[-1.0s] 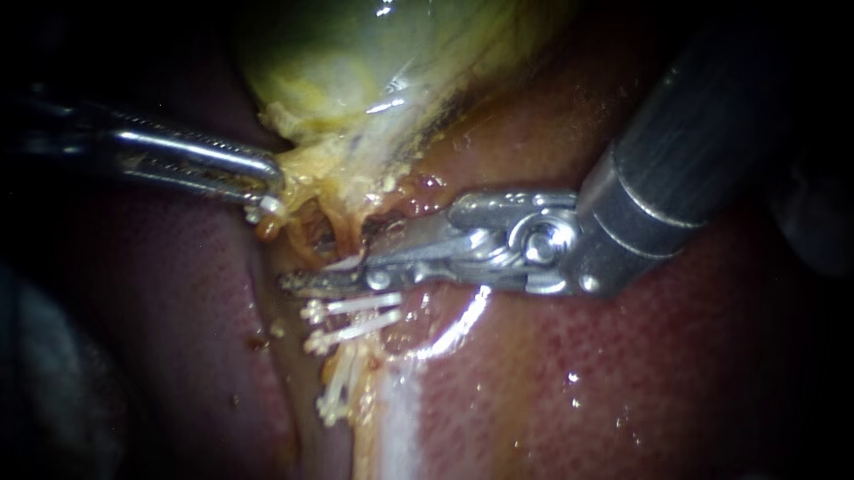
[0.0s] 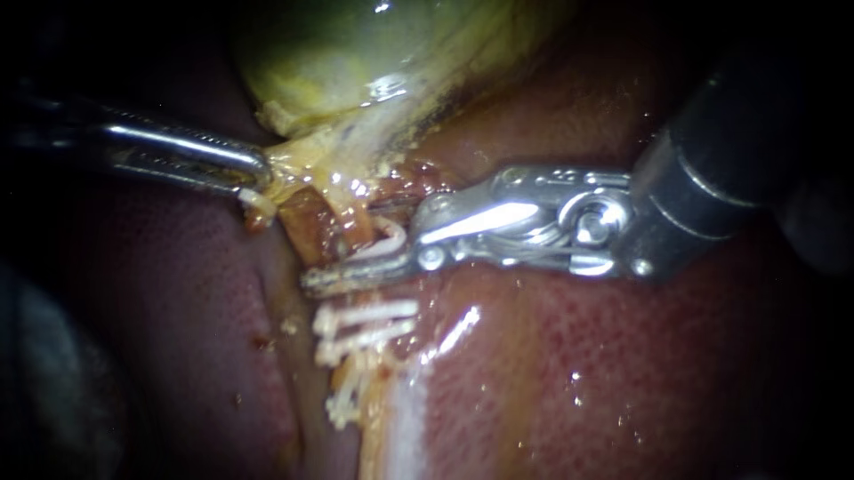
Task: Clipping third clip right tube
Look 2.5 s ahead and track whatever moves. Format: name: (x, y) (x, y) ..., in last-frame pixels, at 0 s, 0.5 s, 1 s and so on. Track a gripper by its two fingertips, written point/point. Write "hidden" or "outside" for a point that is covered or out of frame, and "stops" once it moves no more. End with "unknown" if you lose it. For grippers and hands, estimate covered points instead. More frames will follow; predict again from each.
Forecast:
white surgical clip: (359, 252) (355, 272) (313, 273) (312, 233) (319, 215) (316, 211)
white surgical clip: (366, 315) (355, 329) (341, 324) (345, 303) (349, 283) (348, 279)
white surgical clip: (366, 339) (358, 349) (347, 345) (350, 327) (353, 310) (351, 307)
reddish tissue tube: (358, 275) (347, 273) (333, 270) (339, 262) (343, 251) (343, 248)
right gripper: (303, 281)/(328, 227) (298, 317)/(311, 247) (253, 311)/(269, 246) (248, 267)/(268, 206) (252, 246)/(268, 191) (248, 236)/(264, 191)

